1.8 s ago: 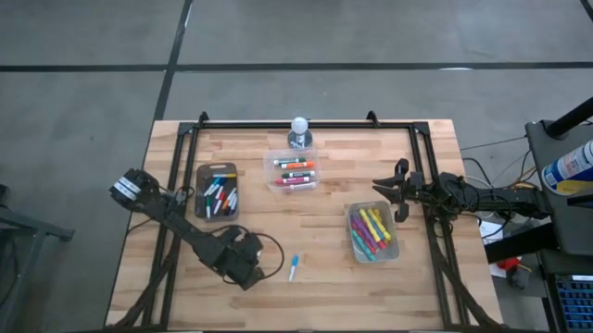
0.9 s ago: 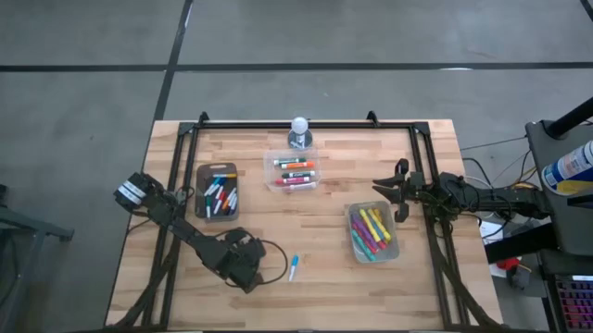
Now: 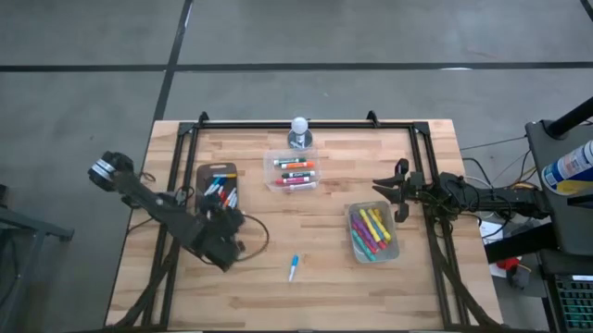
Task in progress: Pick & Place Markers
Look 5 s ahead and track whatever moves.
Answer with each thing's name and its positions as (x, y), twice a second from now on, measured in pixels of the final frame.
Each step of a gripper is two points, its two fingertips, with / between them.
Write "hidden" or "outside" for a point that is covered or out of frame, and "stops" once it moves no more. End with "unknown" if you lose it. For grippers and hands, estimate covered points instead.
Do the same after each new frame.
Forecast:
robot's left gripper: (239, 217)/(239, 218) (224, 186)/(225, 188) (219, 197)/(221, 199) (220, 193)/(223, 198) (243, 205)/(247, 211) (268, 250)/(271, 256) (283, 268)/(285, 274) (293, 270)/(295, 276) (292, 260)/(295, 266) (292, 260)/(295, 266) (282, 252)/(284, 258)

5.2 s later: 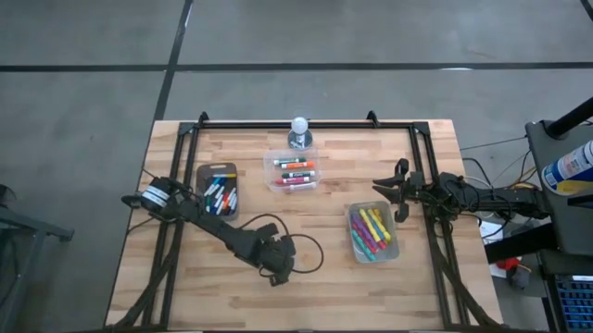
robot's left gripper: (281, 252)/(282, 254) (266, 235)/(266, 237) (238, 197)/(239, 199) (223, 185)/(225, 187) (224, 189)/(226, 192) (225, 188)/(230, 194) (256, 201)/(256, 202) (262, 233)/(262, 233) (233, 231)/(233, 231) (218, 235)/(218, 235) (227, 231)/(227, 231)

